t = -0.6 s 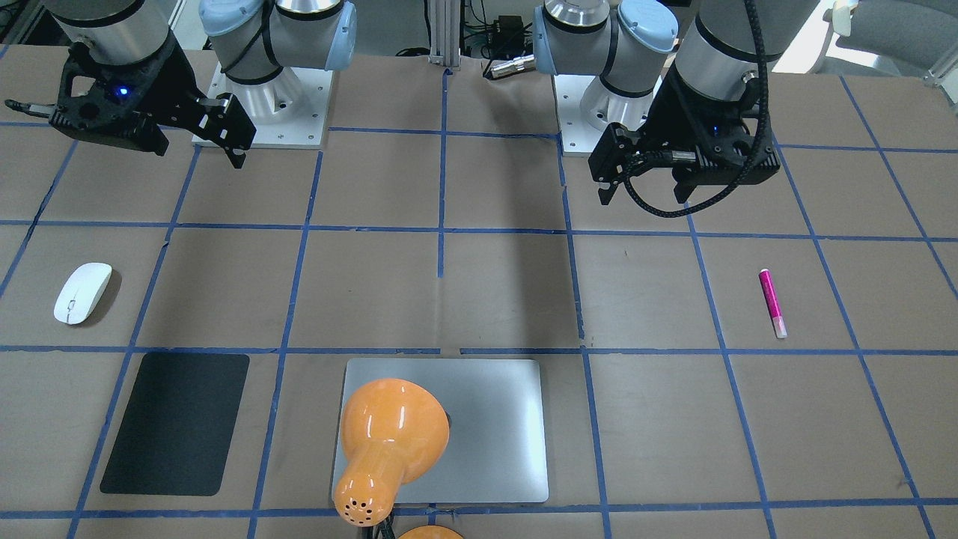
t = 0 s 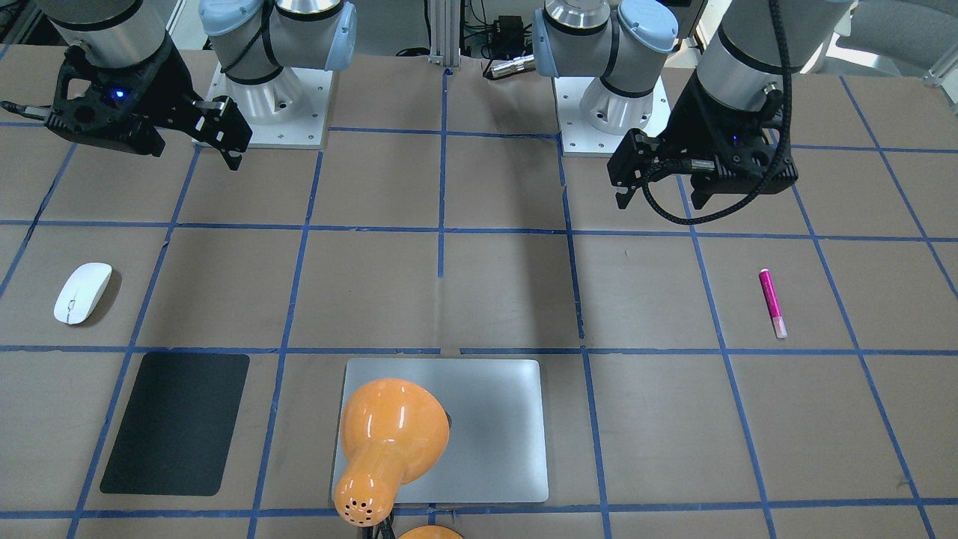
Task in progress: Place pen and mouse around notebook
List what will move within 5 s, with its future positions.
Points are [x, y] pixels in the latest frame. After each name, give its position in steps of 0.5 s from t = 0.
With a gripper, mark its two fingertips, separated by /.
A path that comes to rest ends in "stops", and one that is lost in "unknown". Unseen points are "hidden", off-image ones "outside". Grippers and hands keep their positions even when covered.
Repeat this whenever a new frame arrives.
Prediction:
pink pen: [772, 302] [772, 302] [772, 302] [772, 302] [774, 303] [755, 305] [665, 310] [575, 315] [515, 305] [468, 289] [443, 281]
white computer mouse: [82, 292] [82, 292] [82, 292] [82, 292] [82, 292] [82, 292] [81, 292] [80, 292] [80, 315] [82, 346] [99, 377]
robot's left gripper: [692, 207]/[624, 206] [759, 259]/[702, 256] [795, 295]/[746, 288] [801, 306]/[755, 301] [781, 309]/[763, 307] [776, 308]/[768, 308] [726, 317]/[718, 321] [603, 322]/[598, 329] [476, 293]/[474, 301] [448, 279]/[447, 288] [449, 267]/[436, 304]
robot's right gripper: [234, 165]/[164, 153] [162, 198]/[96, 183] [99, 263]/[44, 247] [100, 302]/[48, 290] [97, 303]/[45, 293] [106, 298]/[56, 289] [107, 301]/[59, 292] [102, 300]/[68, 294] [87, 303]/[53, 297] [81, 337]/[42, 333] [155, 399]/[113, 398]

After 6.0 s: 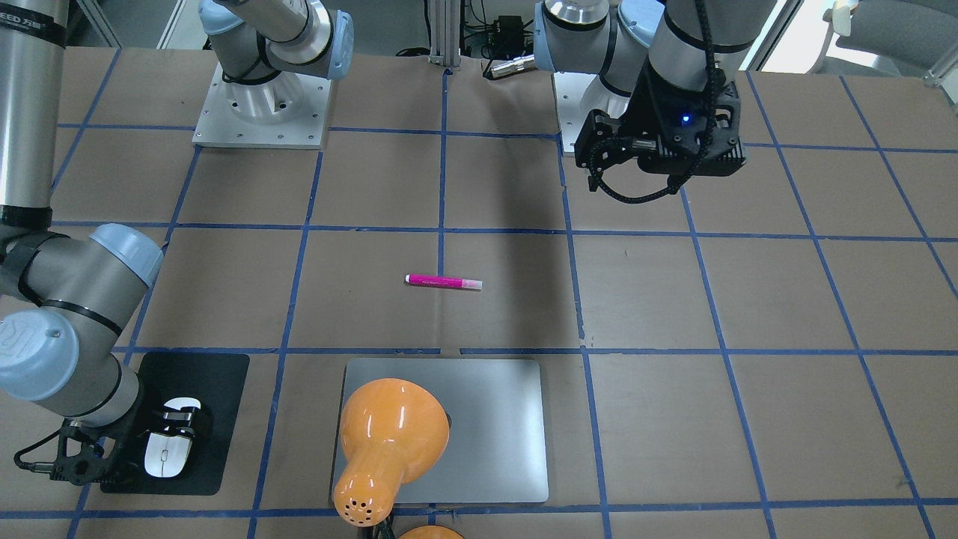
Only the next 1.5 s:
robot's left gripper: [663, 190]/[591, 188] [674, 204]/[601, 198] stops
robot's right gripper: [200, 436]/[151, 434] [194, 403]/[131, 400] [225, 293]/[157, 283] [247, 188]/[176, 178]

